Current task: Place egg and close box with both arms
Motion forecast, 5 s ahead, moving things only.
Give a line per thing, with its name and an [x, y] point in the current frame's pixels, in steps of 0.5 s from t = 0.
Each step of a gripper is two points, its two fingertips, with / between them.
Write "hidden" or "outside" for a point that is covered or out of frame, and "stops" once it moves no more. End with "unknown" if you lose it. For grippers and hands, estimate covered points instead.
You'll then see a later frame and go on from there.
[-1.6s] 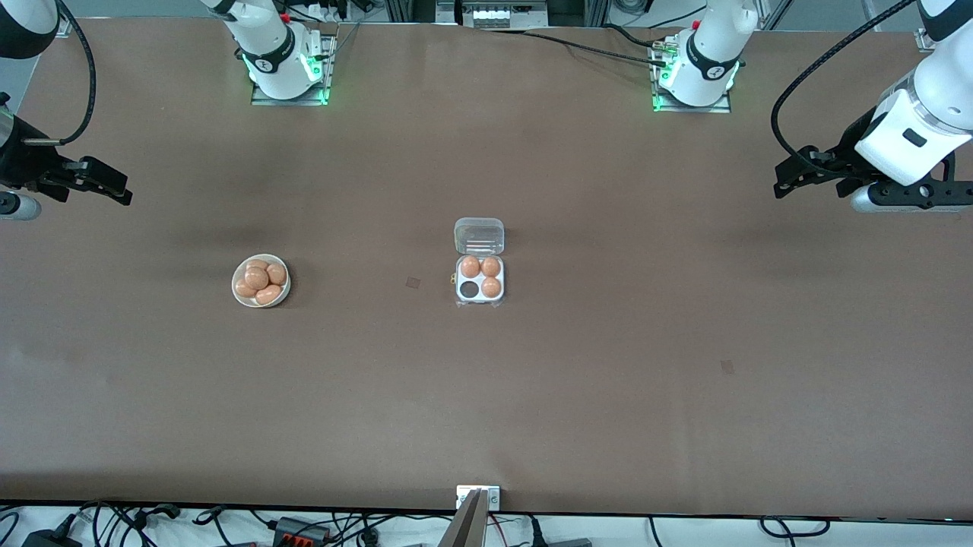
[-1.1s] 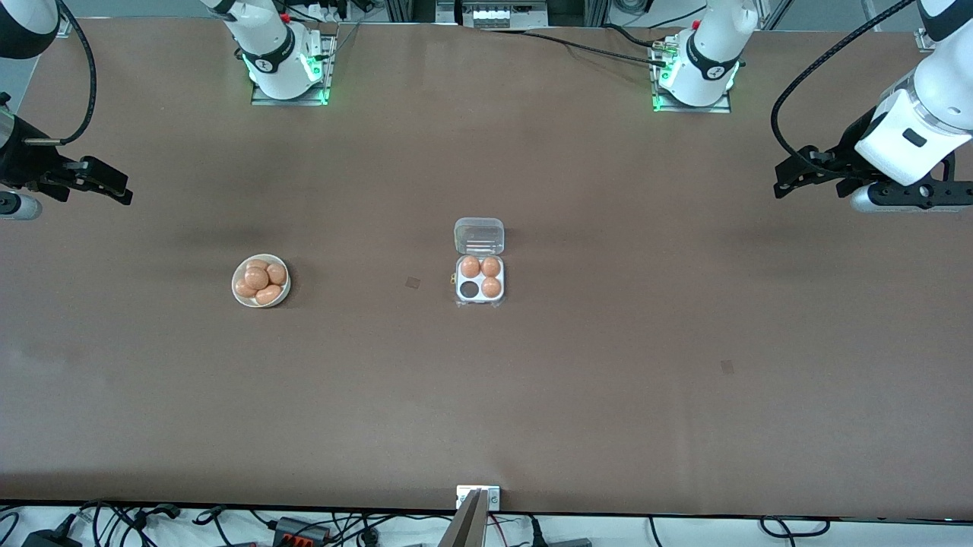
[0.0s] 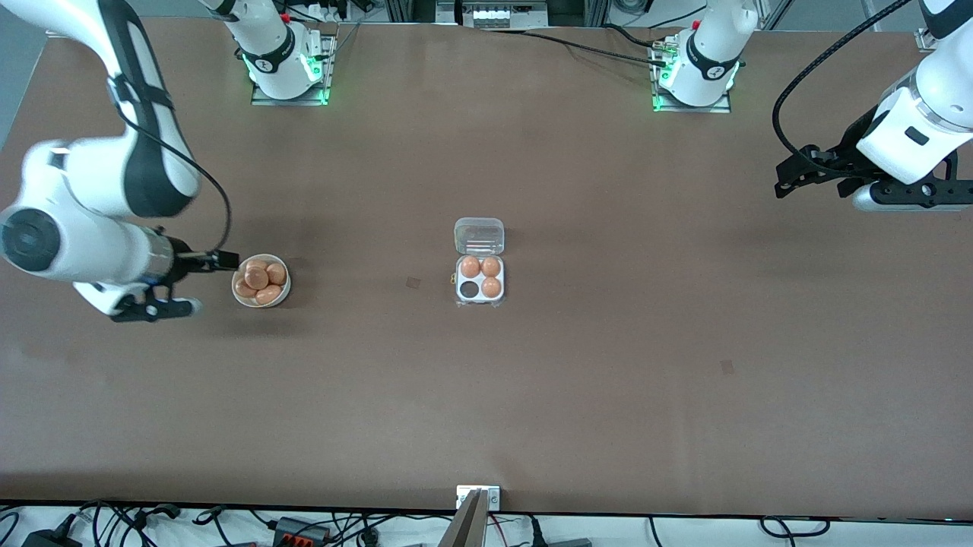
brown egg: [255, 278] [255, 278] [255, 278] [255, 278] [257, 282] [289, 302] [391, 305] [446, 295] [465, 289] stops
robot's right gripper: [187, 269]/[234, 266] [218, 277]/[261, 273] [233, 276]/[273, 272] [236, 277]/[270, 273] [245, 279]/[265, 277] [272, 305]/[294, 300] [376, 305]/[398, 299] [444, 284]/[465, 281] [458, 280]/[478, 278] [458, 280]/[482, 277] [424, 287]/[467, 285]

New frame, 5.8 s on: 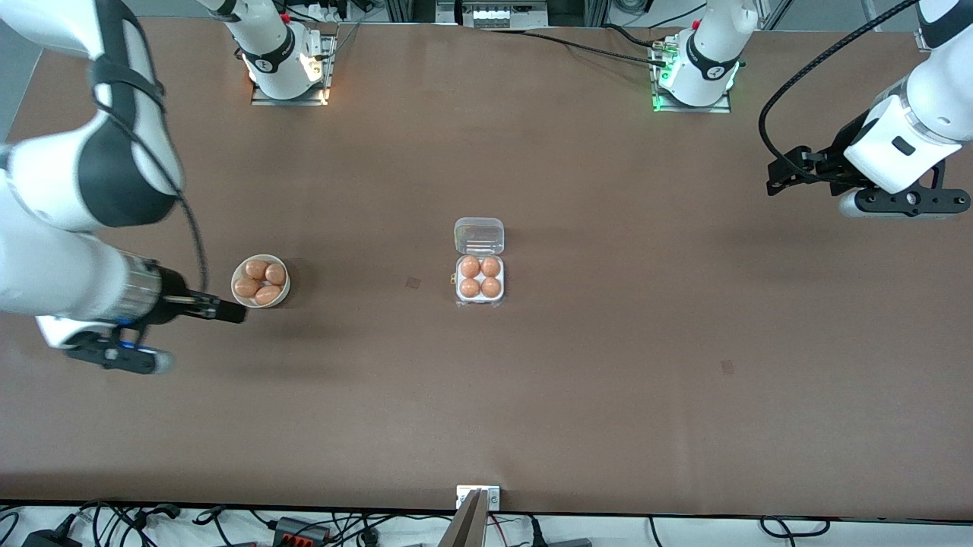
clear plastic egg box lid: [479, 234] [479, 234] [479, 234] [479, 234] [479, 234] [479, 234] [479, 234] [479, 247] [479, 261] [479, 274] [479, 275]
robot's left gripper: [771, 189]/[829, 190] [757, 190]/[815, 191] [741, 172]/[766, 175] [671, 161]/[673, 161] [575, 162]/[576, 162] [524, 161]/[525, 161] [496, 185]/[497, 185] [483, 219]/[483, 219] [475, 249]/[475, 249] [500, 243]/[500, 243] [541, 219]/[542, 220]
robot's right gripper: [192, 303]/[241, 314] [77, 289]/[131, 298] [35, 247]/[93, 254] [50, 218]/[109, 223] [57, 209]/[115, 213] [59, 209]/[117, 213] stops

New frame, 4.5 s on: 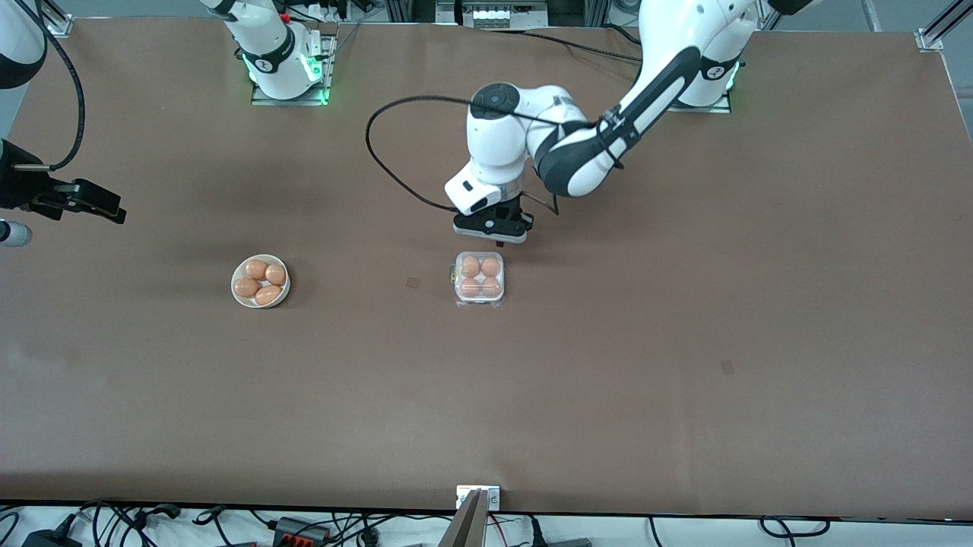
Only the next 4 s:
robot's left gripper: [501, 242]/[501, 242] [543, 218]/[543, 218] [594, 207]/[597, 209] [639, 215]/[674, 232] [713, 209]/[776, 223] [778, 197]/[837, 197] [794, 191]/[853, 191] [794, 179]/[854, 181] [795, 177]/[856, 180]

